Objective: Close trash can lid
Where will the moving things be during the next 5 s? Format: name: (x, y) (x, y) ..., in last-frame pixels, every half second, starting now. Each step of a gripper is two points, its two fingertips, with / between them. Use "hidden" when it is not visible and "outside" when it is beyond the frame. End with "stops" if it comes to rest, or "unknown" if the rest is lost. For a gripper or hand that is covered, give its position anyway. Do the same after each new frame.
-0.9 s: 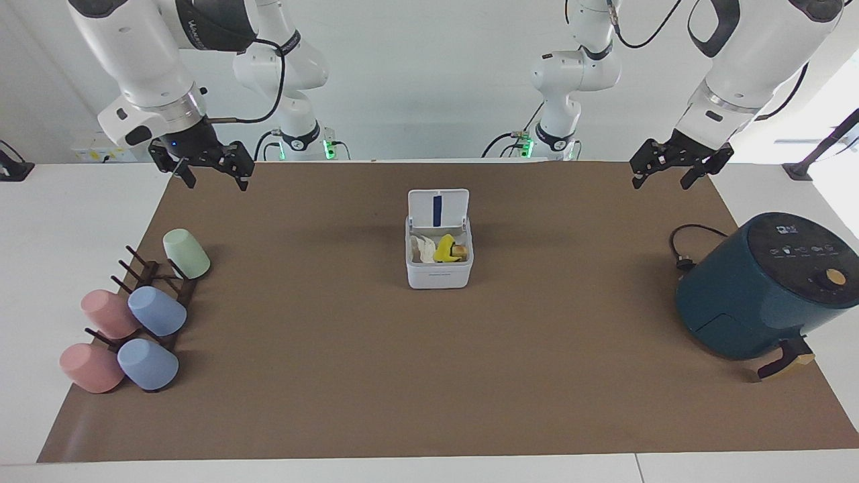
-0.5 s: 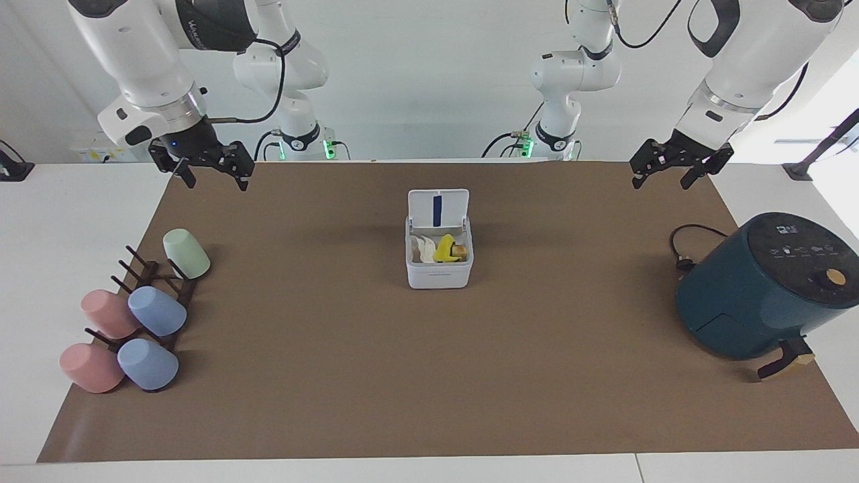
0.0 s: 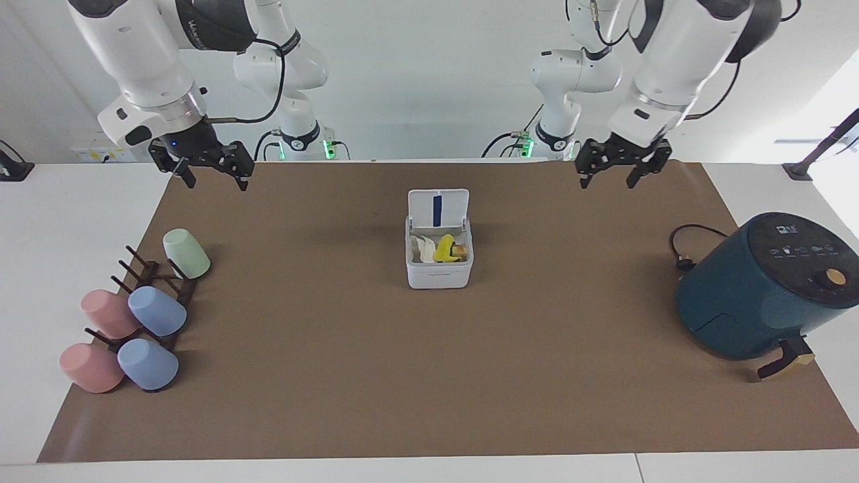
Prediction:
white trash can lid: (438, 208) (438, 208) (438, 208) (438, 221) (439, 234) stops
robot's left gripper: (577, 185)/(620, 184) (461, 167)/(468, 168) (439, 191)/(439, 191) (447, 221)/(447, 221) (446, 249)/(446, 249) (447, 262)/(447, 262) (446, 263)/(447, 263) (447, 262)/(447, 262) (528, 240)/(537, 239) (638, 202)/(679, 202) (632, 165)/(677, 166)

